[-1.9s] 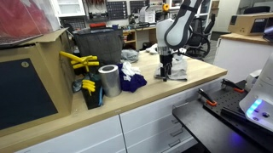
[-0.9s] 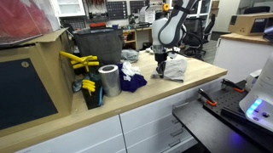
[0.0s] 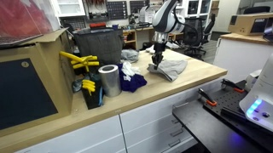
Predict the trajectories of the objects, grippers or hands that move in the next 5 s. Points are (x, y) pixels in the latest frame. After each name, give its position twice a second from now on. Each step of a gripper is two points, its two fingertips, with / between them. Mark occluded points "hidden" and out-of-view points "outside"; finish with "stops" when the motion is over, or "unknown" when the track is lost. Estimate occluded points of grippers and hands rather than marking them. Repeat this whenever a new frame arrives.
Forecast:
grey cloth: (169, 69) (169, 67) (169, 65) (169, 65) (170, 63) (171, 62) (171, 63) (171, 65) stops
gripper: (156, 69)/(156, 69) (158, 62)/(158, 62) (162, 58)/(162, 58) (165, 57)/(165, 57) (171, 54)/(171, 54) (172, 51)/(172, 51) (172, 52)/(172, 52) (173, 48)/(171, 51) (166, 49)/(160, 54) (170, 56)/(162, 60) (174, 60)/(166, 64)

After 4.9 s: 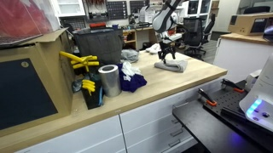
grey cloth: (171, 65) (171, 65) (171, 65) (172, 65) (173, 64) (174, 63) (174, 62) (174, 61) (174, 60) (173, 63) (173, 64)
gripper: (174, 59)/(165, 63) (175, 61)/(168, 65) (172, 63)/(170, 64) (171, 59)/(171, 59) (182, 57)/(182, 57) (183, 55)/(182, 55) (181, 53)/(180, 53) (179, 49)/(178, 49) (176, 48)/(176, 48) (182, 56)/(182, 56) (186, 60)/(186, 60)

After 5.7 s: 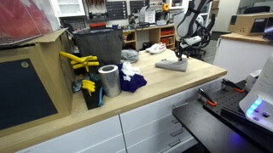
gripper: (187, 58)/(181, 61) (181, 49)/(172, 53) (175, 51)/(166, 55) (174, 55)/(165, 57) (172, 57)/(164, 59) (169, 60)/(166, 61) (167, 61)/(167, 61) (169, 60)/(164, 61) (169, 61)/(165, 63) (166, 61)/(166, 61) (166, 57)/(166, 57)

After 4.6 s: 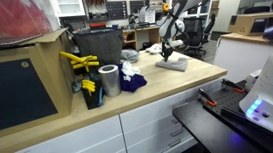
gripper: (166, 61)/(166, 61) (167, 57)/(166, 57) (168, 55)/(168, 55) (165, 54)/(165, 55) (164, 53)/(160, 56) (164, 53)/(158, 57) (168, 58)/(161, 61) (169, 61)/(166, 62) (172, 66)/(172, 66) (177, 67)/(177, 67) (172, 70)/(172, 70)

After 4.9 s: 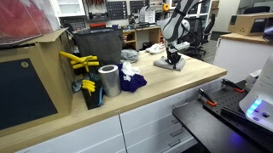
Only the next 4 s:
grey cloth: (171, 63) (167, 67) stops
gripper: (175, 69)/(175, 69) (163, 72)/(163, 72) (160, 71)/(157, 72) (165, 60)/(156, 62) (167, 53)/(158, 55) (169, 45)/(160, 46) (168, 38)/(159, 39) (167, 31)/(158, 31) (166, 25)/(157, 25)

